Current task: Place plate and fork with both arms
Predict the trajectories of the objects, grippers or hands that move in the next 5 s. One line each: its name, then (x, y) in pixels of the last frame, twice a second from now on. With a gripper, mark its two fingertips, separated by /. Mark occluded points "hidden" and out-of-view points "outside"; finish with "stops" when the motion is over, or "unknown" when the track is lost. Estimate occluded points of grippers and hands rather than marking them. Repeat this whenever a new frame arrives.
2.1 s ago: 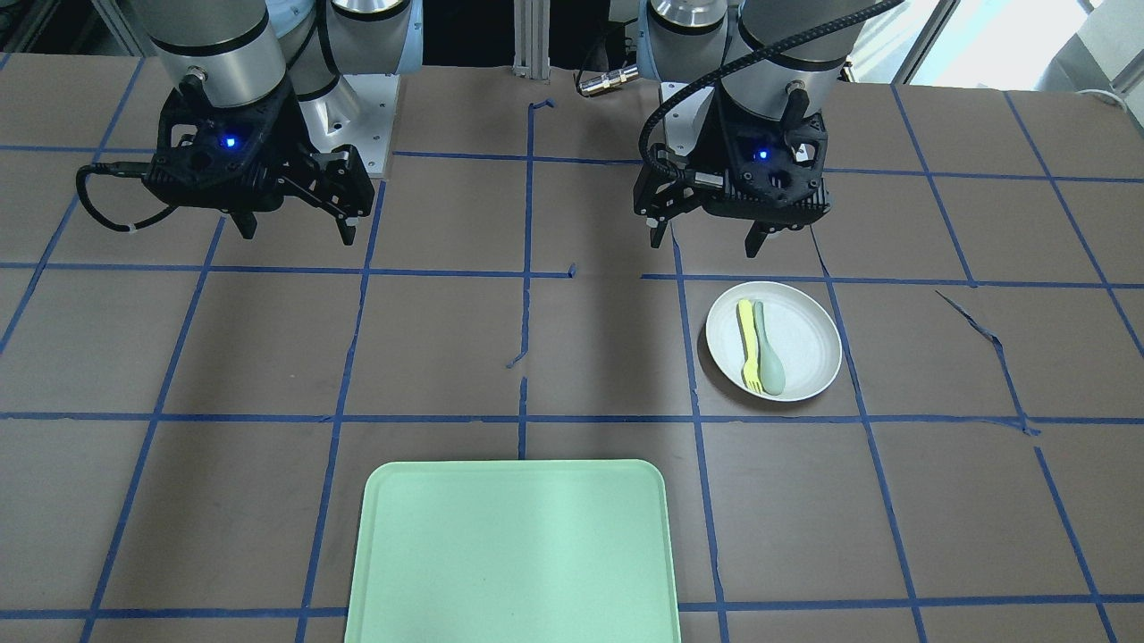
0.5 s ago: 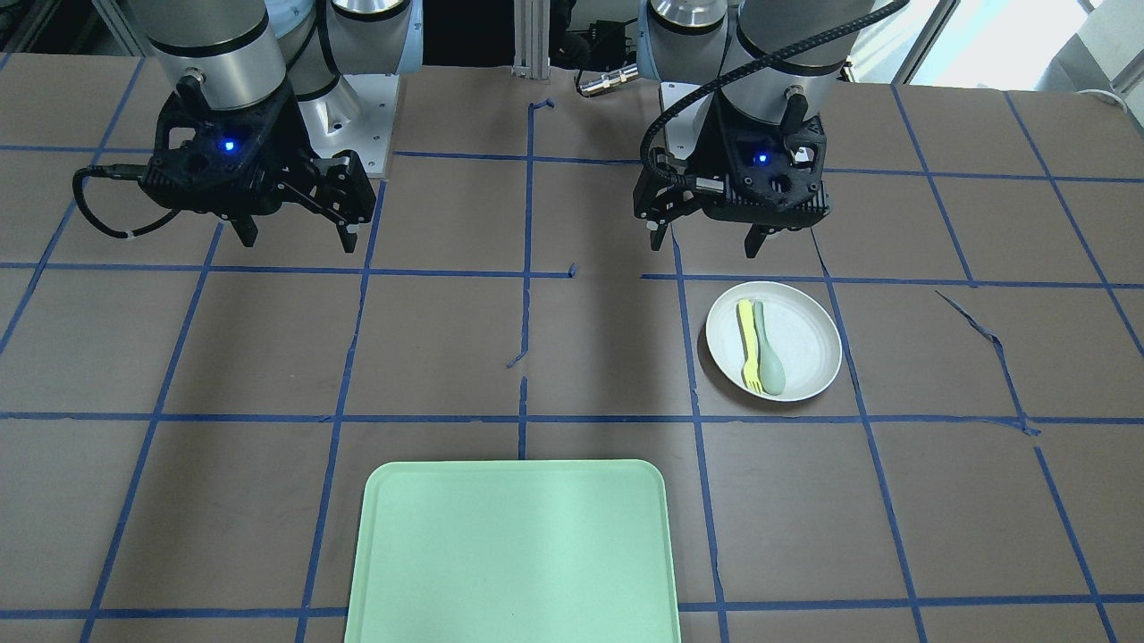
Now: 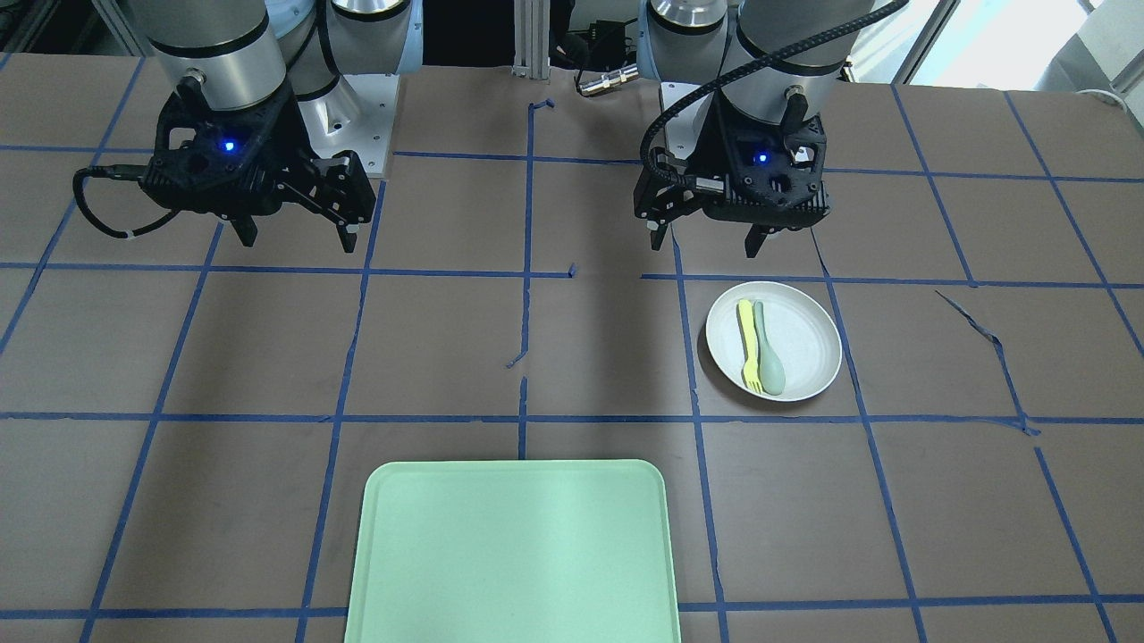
white round plate: (774, 341) (774, 341) (774, 341) (774, 341) (769, 354) (756, 373) (643, 461) (529, 549) (511, 561) stops
yellow plastic fork: (749, 345) (749, 345) (749, 345) (749, 345) (744, 359) (732, 378) (621, 470) (511, 561) (494, 573) stops
pale green spoon: (767, 350) (767, 350) (767, 350) (767, 350) (763, 362) (752, 380) (644, 466) (536, 553) (519, 564) stops
robot's left gripper: (744, 252)/(658, 245) (800, 283)/(719, 277) (867, 341)/(813, 337) (852, 348)/(819, 344) (836, 349)/(830, 349) (827, 373)/(825, 372) (712, 475)/(710, 475) (604, 564)/(601, 564) (585, 568)/(581, 568) (637, 537)/(592, 531) (759, 364)/(678, 362)

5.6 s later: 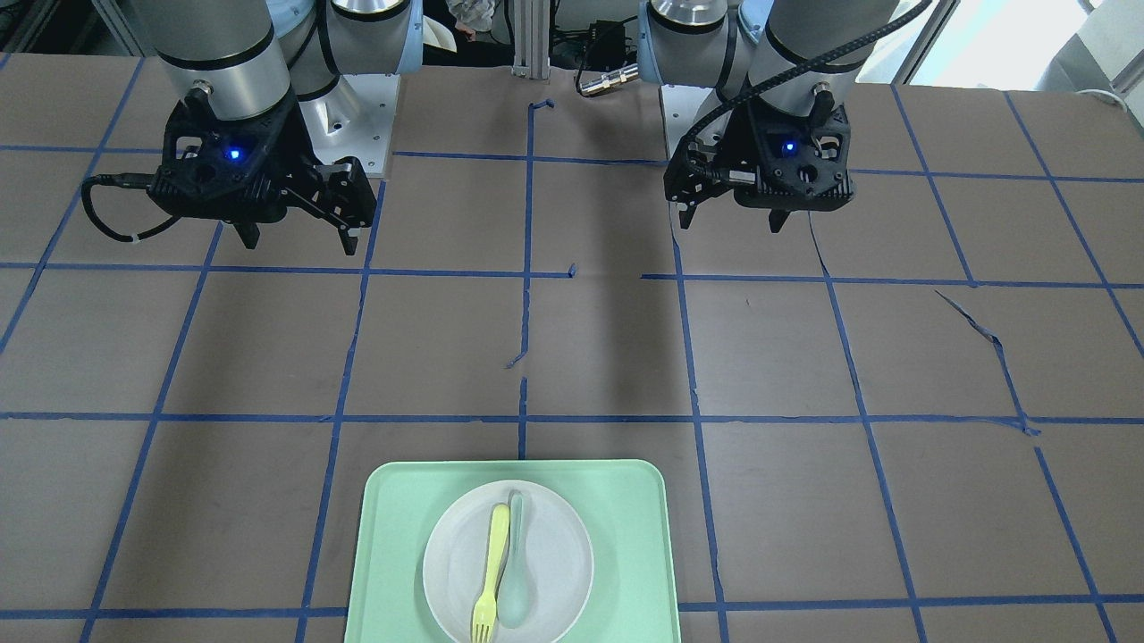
robot's left gripper: (768, 227)/(686, 224) (765, 221)/(684, 217) (761, 225)/(681, 222) (758, 237)/(680, 234) (755, 246)/(678, 243) stops
robot's right gripper: (349, 252)/(259, 246) (388, 332)/(296, 332) (485, 513)/(403, 511) (516, 557)/(449, 555) (499, 565)/(443, 562) (500, 561)/(447, 557) (501, 555)/(449, 552) (505, 555)/(454, 552) (506, 554)/(462, 551) (501, 554)/(468, 552) (490, 553)/(479, 552)

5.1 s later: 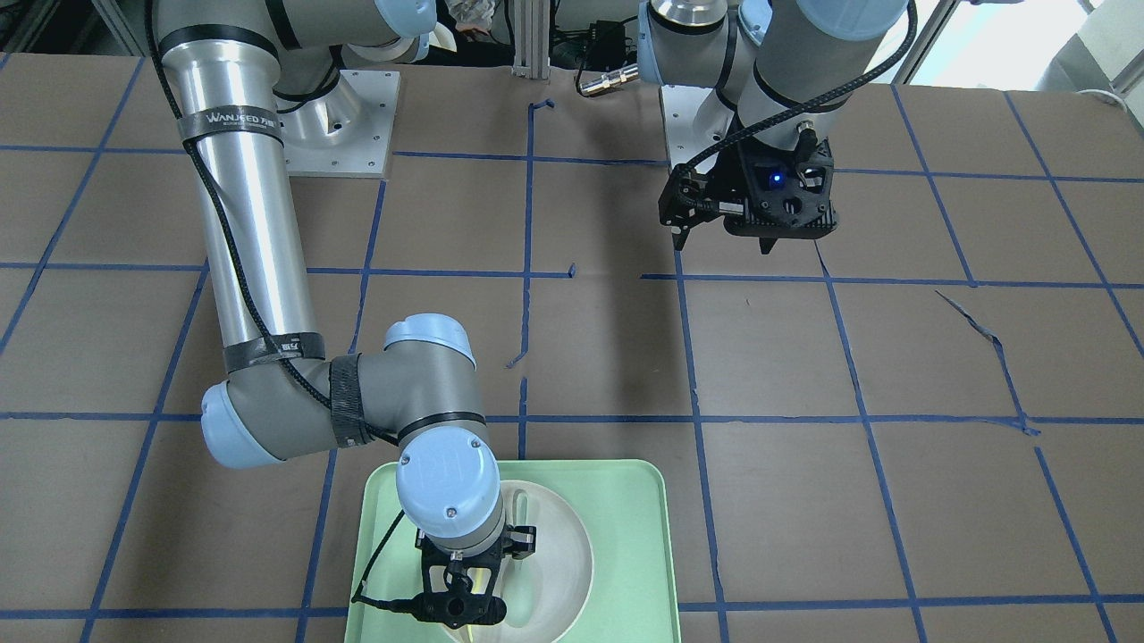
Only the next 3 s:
yellow plastic fork: (483, 575) (468, 573) (430, 570) (394, 568) (403, 570) stops
robot's right gripper: (489, 553)/(479, 552) (484, 546)/(474, 545) (436, 545)/(426, 545) (403, 544)/(393, 545) (415, 545)/(385, 547) (395, 487)/(317, 494) (318, 319)/(227, 318)

